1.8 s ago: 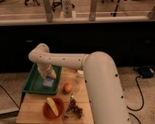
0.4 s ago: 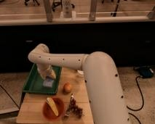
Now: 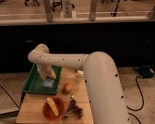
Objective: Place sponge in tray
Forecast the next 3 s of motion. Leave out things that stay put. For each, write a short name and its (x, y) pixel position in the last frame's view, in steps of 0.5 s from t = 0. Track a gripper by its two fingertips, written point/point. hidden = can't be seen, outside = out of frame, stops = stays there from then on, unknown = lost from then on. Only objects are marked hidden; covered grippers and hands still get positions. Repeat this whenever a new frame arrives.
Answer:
blue-grey sponge: (48, 82) (46, 81) (43, 80) (45, 81) (46, 83) stops
robot's right gripper: (49, 81)/(47, 81) (51, 80)/(40, 81) (53, 77)/(36, 79) (52, 75)/(35, 77) (52, 74)/(35, 76) stops

